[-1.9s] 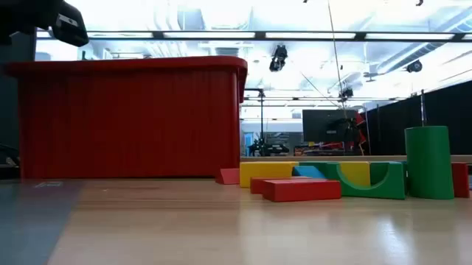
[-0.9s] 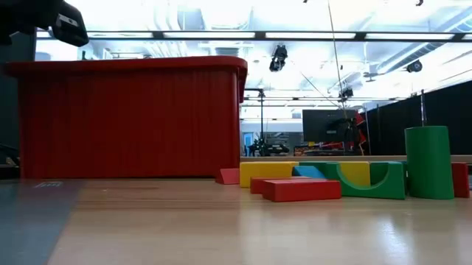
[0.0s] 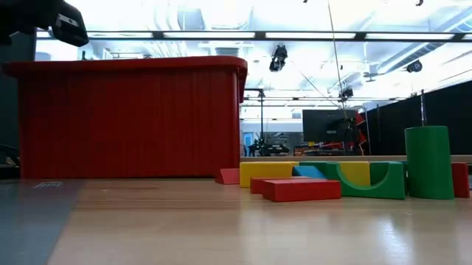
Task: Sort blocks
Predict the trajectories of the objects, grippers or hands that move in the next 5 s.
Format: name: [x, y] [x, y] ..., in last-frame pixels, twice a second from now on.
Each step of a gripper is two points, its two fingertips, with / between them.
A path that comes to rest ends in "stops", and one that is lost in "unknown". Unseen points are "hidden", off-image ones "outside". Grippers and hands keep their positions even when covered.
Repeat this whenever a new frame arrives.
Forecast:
black robot gripper: outside outside outside outside outside outside outside outside outside [419, 51]/[412, 34] [432, 110]/[416, 91]

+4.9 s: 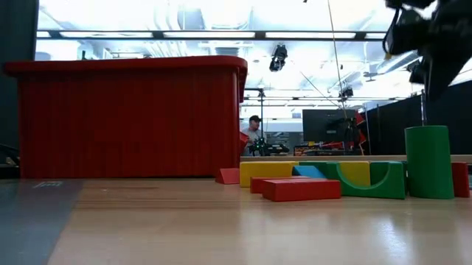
short red cylinder: [449, 180] [449, 180] [449, 180] [455, 180] [460, 180] [464, 181] [467, 182] stops
black robot gripper: [431, 102]/[413, 82] [438, 141]/[426, 125] [448, 166]/[437, 155] [458, 171]/[445, 162] [467, 176]/[454, 169] outside outside outside outside outside outside

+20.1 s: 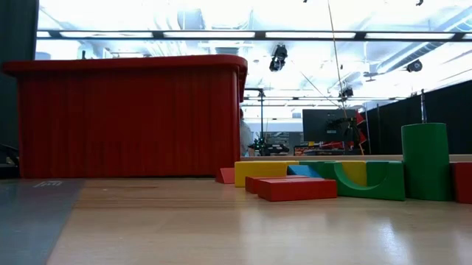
red rectangular block: [297, 190] [297, 190] [297, 190] [297, 190] [297, 190] [297, 190] [297, 190] [297, 190] [297, 190] [289, 190] [268, 191]
red rectangular block: [277, 185] [277, 185] [277, 185] [277, 185] [277, 185] [277, 185] [277, 185] [277, 185] [275, 185] [268, 185] [254, 185]
yellow rectangular block: [261, 174] [261, 174] [261, 174] [261, 174] [261, 174] [261, 174] [261, 174] [261, 174] [259, 174] [249, 174] [240, 174]
blue triangular block: [304, 177] [304, 177] [304, 177] [304, 177] [304, 177] [304, 177] [304, 177] [304, 177] [302, 177] [294, 177] [284, 177]
green arch block: [364, 182] [364, 182] [364, 182] [364, 182] [364, 182] [364, 182] [364, 182] [364, 182] [364, 182] [359, 182] [332, 182]
yellow block: [350, 177] [350, 177] [350, 177] [350, 177] [350, 177] [350, 177] [350, 177] [350, 177] [350, 177] [342, 177] [322, 177]
green cylinder: [426, 162] [426, 162] [426, 162] [426, 162] [426, 162] [426, 162] [426, 162] [426, 162] [426, 162] [419, 162] [394, 162]
short red cylinder: [470, 183] [470, 183] [470, 183] [470, 183] [470, 183] [470, 183] [470, 183] [470, 183] [468, 184] [443, 185] [400, 185]

